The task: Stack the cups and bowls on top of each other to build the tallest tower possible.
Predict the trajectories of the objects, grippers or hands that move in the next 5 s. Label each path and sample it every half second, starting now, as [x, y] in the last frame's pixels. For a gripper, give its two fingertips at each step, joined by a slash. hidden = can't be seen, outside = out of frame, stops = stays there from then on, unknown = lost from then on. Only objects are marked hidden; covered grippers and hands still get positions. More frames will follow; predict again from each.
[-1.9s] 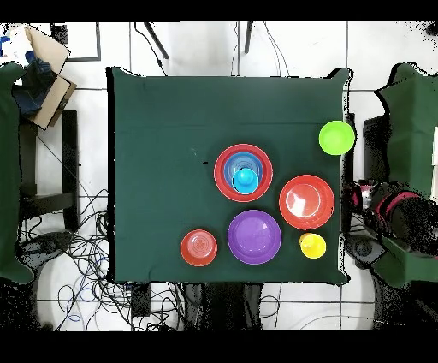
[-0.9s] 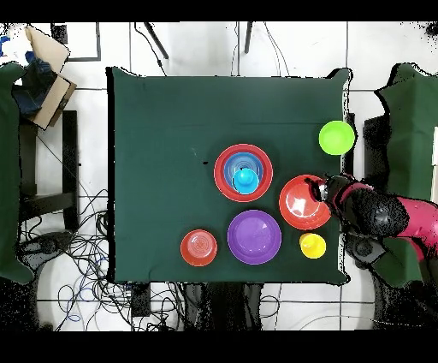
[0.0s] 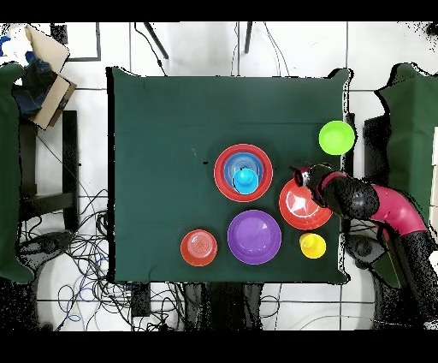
green bowl: [337, 138] [337, 138] [337, 138] [337, 138] [337, 138] [337, 138] [337, 138] [337, 138] [337, 138] [337, 138] [323, 144]
gripper: [292, 165]/[304, 162] [293, 164]/[304, 161] [308, 160]/[320, 157] [328, 144]/[341, 142] [329, 125]/[342, 123] [319, 121]/[332, 118] [317, 121]/[330, 119] [311, 131]/[324, 129] [310, 135]/[322, 133] [308, 143]/[321, 141] [299, 149]/[310, 147]

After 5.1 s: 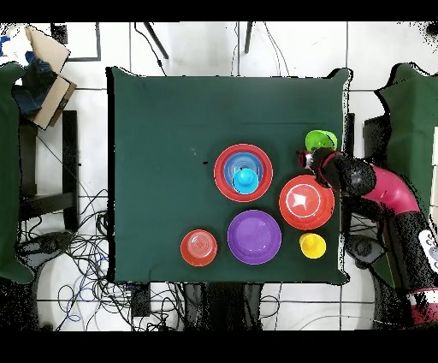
gripper: [298, 149]/[310, 148] [307, 147]/[307, 147] [309, 147]/[309, 147] [311, 144]/[323, 142] [309, 135]/[321, 133] [301, 129]/[313, 127] [308, 127]/[321, 125] [315, 121]/[329, 119] [312, 111]/[326, 108] [318, 108]/[332, 107] [332, 118]/[346, 117]

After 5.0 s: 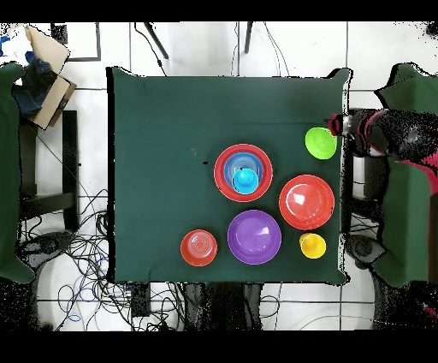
green bowl: [321, 143] [321, 143] [317, 143] [301, 140] [299, 140] [301, 140] [313, 140] [326, 136] [315, 128] [303, 140] [295, 149]
gripper: [332, 118]/[346, 117] [335, 117]/[349, 116] [320, 124]/[333, 123] [314, 127]/[314, 127] [311, 127]/[311, 127] [313, 126]/[313, 126] [330, 124]/[330, 124] [345, 117]/[345, 117] [335, 108]/[335, 108] [321, 119]/[321, 119] [316, 126]/[316, 126]

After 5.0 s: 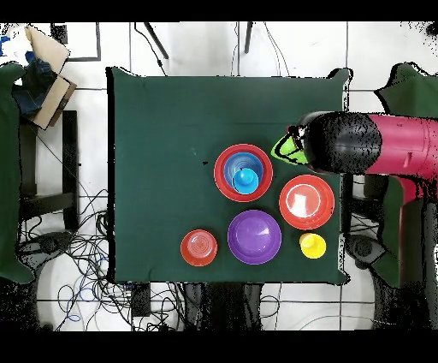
green bowl: [295, 149] [296, 150] [287, 156] [261, 155] [244, 156] [261, 151] [267, 147] [268, 147] [268, 150] [266, 151] hidden
gripper: [316, 126]/[316, 126] [320, 128]/[320, 128] [309, 138]/[309, 138] [282, 138]/[282, 138] [268, 140]/[268, 140] [286, 136]/[286, 136] [294, 131]/[294, 131] [293, 133]/[293, 133] [294, 136]/[294, 136] [288, 140]/[288, 140] [274, 142]/[274, 142]

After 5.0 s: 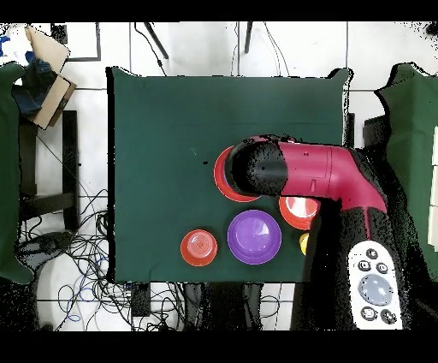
gripper: [274, 142]/[274, 142] [279, 144]/[279, 144] [283, 145]/[283, 145] [287, 149]/[287, 149] [285, 151]/[285, 151] [286, 152]/[286, 152] [288, 148]/[288, 148] [288, 142]/[288, 142] [292, 139]/[292, 139] [285, 140]/[285, 140] [261, 137]/[261, 137]

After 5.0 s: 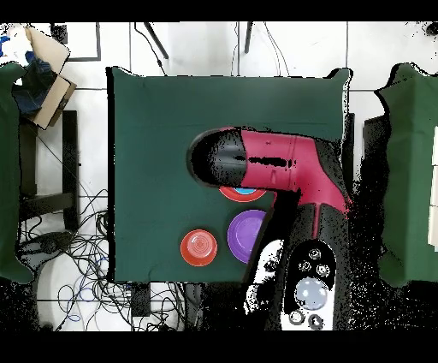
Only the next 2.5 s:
gripper: [261, 137]/[261, 137] [260, 137]/[260, 137] [279, 139]/[279, 139] [281, 139]/[281, 139] [280, 140]/[280, 140] [276, 140]/[283, 142]

